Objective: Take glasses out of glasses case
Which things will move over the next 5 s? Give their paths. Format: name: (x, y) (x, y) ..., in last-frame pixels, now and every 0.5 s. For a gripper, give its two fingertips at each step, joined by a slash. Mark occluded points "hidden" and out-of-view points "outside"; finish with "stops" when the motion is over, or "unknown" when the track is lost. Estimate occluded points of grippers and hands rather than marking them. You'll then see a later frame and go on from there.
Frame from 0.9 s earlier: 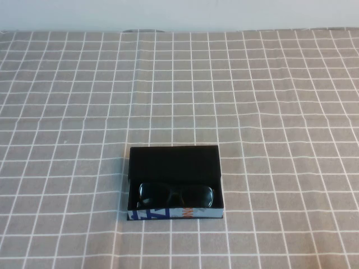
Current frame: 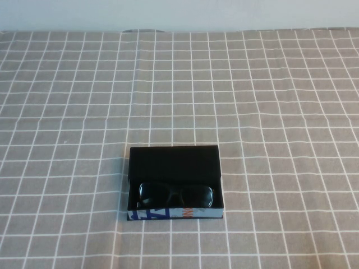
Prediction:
black glasses: (176, 196) (176, 196) (176, 196) (176, 197) (177, 200) stops
robot's right gripper: outside outside outside (340, 196)/(340, 196) (251, 177)/(251, 177) (183, 189)/(185, 175) (179, 198)/(180, 183) (179, 197)/(179, 182) (175, 200)/(176, 185) (178, 202)/(179, 187) (177, 203)/(178, 189)

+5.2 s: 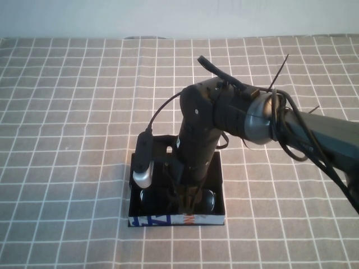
black glasses: (177, 201) (216, 178) (254, 155) (287, 191) (294, 208) (293, 207) stops
robot's right gripper: (178, 205)/(179, 191) (177, 201)/(177, 197) (226, 147)/(227, 143) (293, 213)/(295, 209) (289, 214)/(291, 210) (290, 209)/(303, 191) (335, 195)/(337, 193) outside outside outside outside

